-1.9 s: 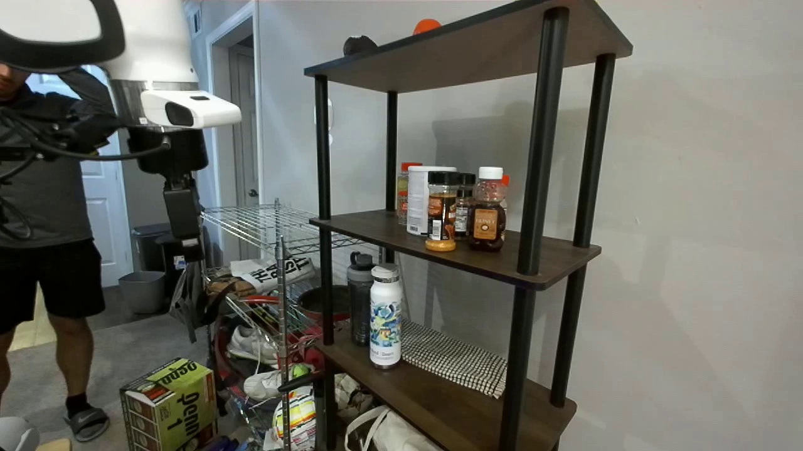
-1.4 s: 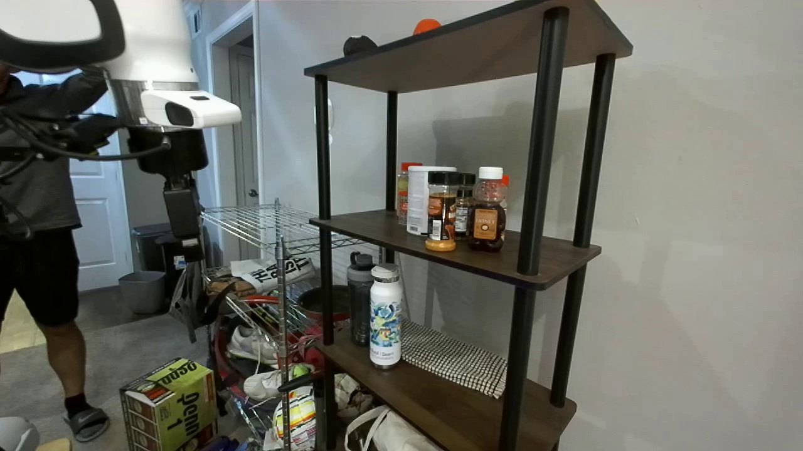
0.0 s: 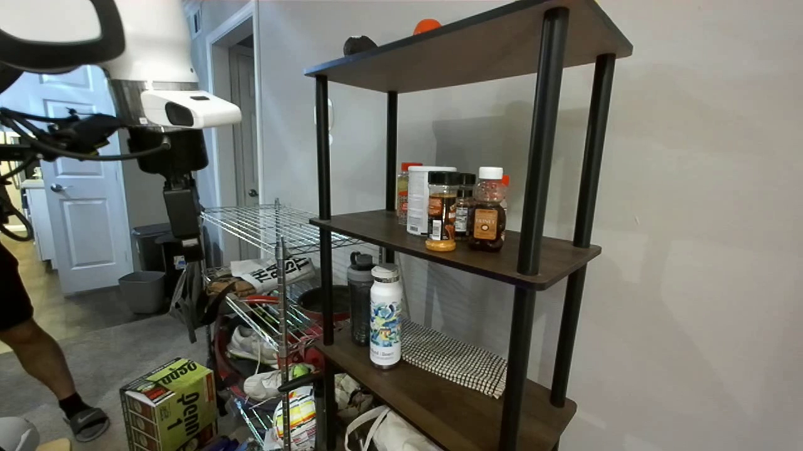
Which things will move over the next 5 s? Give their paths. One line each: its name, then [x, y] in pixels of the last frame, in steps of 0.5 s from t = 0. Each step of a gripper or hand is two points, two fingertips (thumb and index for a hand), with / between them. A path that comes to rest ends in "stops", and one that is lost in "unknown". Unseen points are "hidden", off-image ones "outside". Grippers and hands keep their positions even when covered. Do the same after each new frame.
gripper: [196, 260]/[196, 236] [196, 260]/[196, 236] [196, 260]/[196, 236] [195, 260]/[195, 236] [196, 259]/[196, 235] [201, 255]/[199, 231] [216, 252]/[211, 230] [223, 249]/[216, 229] [233, 239]/[223, 223] [255, 223]/[244, 207] [282, 209]/[271, 192]

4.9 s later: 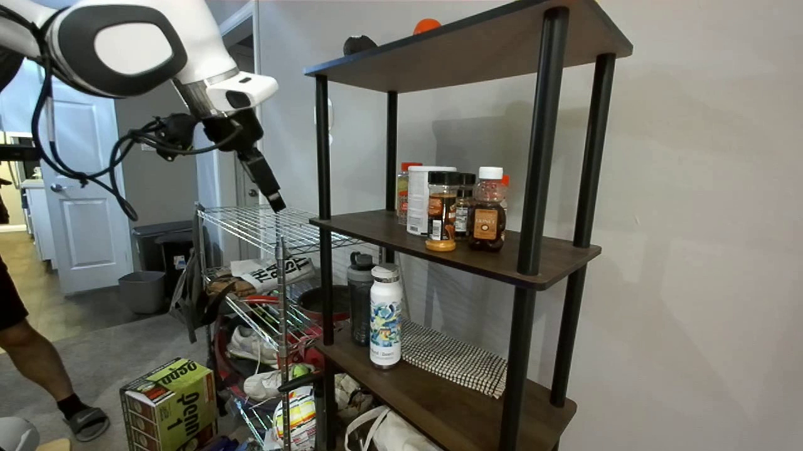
gripper: [280, 209]/[268, 192] [288, 210]/[276, 192] [290, 213]/[277, 195] [297, 211]/[284, 194] [312, 200]/[296, 184] [317, 197]/[301, 183] [317, 197]/[301, 183] [319, 201]/[303, 187] [329, 202]/[312, 187] [350, 207]/[335, 190] [351, 203]/[339, 184]

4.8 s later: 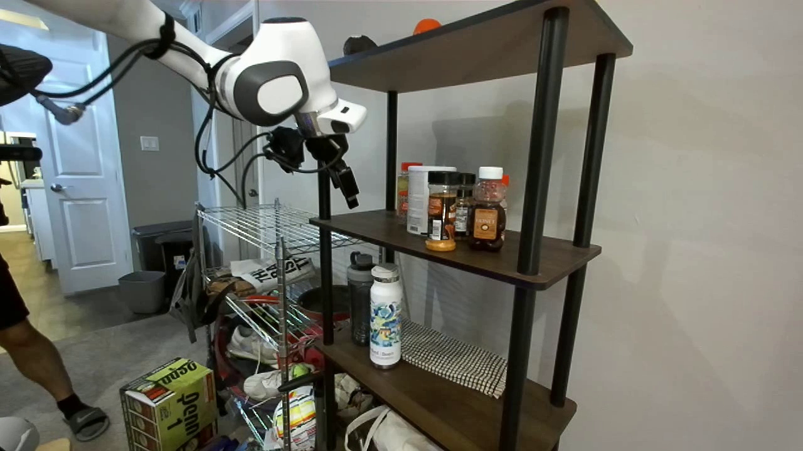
gripper: [353, 206]/[340, 188] [352, 200]/[340, 181] [364, 198]/[351, 179] [361, 188]/[345, 172] [370, 189]/[353, 178] [371, 188]/[354, 177] [369, 191]/[354, 180] [369, 191]/[353, 180] [370, 192]/[355, 181] [381, 199]/[366, 187] [396, 204]/[381, 192]

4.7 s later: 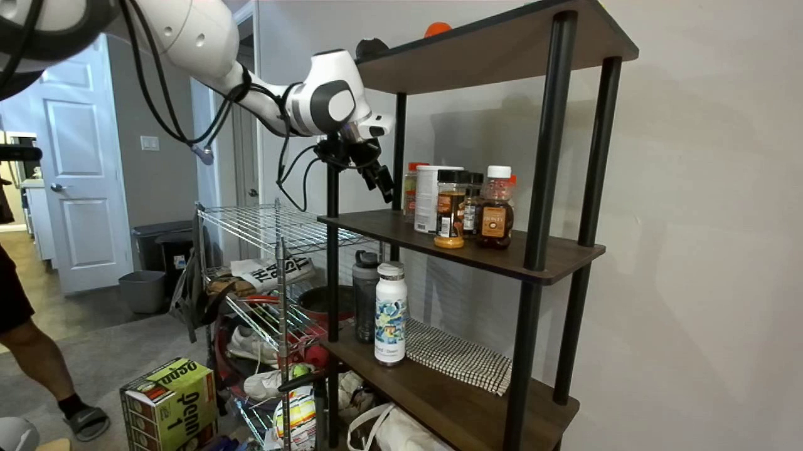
gripper: [389, 201]/[374, 190] [400, 206]/[385, 194] [404, 210]/[390, 197] [405, 211]/[391, 198] [405, 211]/[391, 198] [403, 213]/[389, 200] [405, 210]/[390, 197] [405, 210]/[390, 197] [406, 212]/[392, 197] [402, 209]/[387, 194] [396, 210]/[381, 196]

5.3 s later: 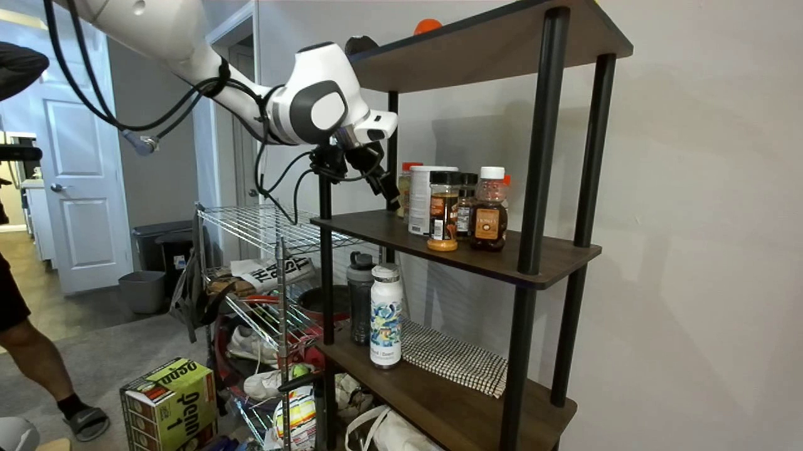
human hand: outside outside outside outside outside outside outside [8, 249]/[15, 260] [0, 236]/[1, 248] outside outside

